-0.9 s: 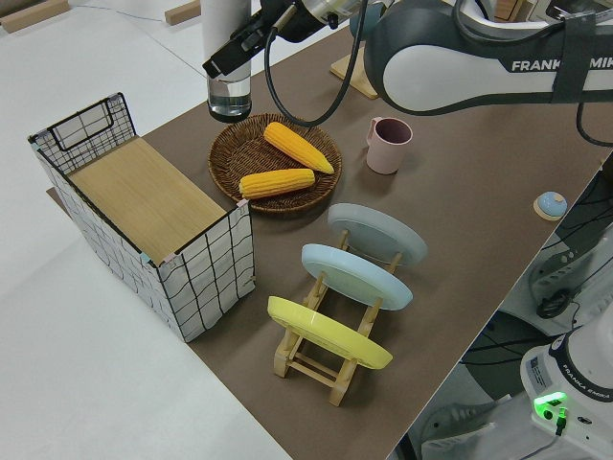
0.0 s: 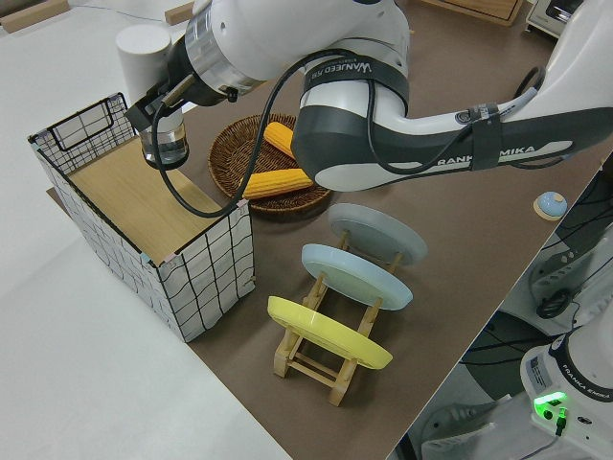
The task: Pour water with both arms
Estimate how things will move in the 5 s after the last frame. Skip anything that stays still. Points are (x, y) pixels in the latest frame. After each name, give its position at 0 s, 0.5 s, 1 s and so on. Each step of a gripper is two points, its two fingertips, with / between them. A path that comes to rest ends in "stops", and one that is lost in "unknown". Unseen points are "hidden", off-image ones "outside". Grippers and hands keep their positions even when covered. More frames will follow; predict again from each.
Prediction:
clear bottle with white sleeve: (153, 97) (148, 127) (143, 158) stops
robot's left gripper: (165, 96)/(134, 119) (153, 133)/(119, 157) (157, 155)/(124, 178) (158, 157)/(126, 179) (162, 150)/(117, 180) (157, 146)/(107, 180) (182, 146)/(138, 186) (226, 145)/(181, 182) (283, 113)/(244, 148) (334, 75)/(301, 102) (375, 58)/(343, 81)

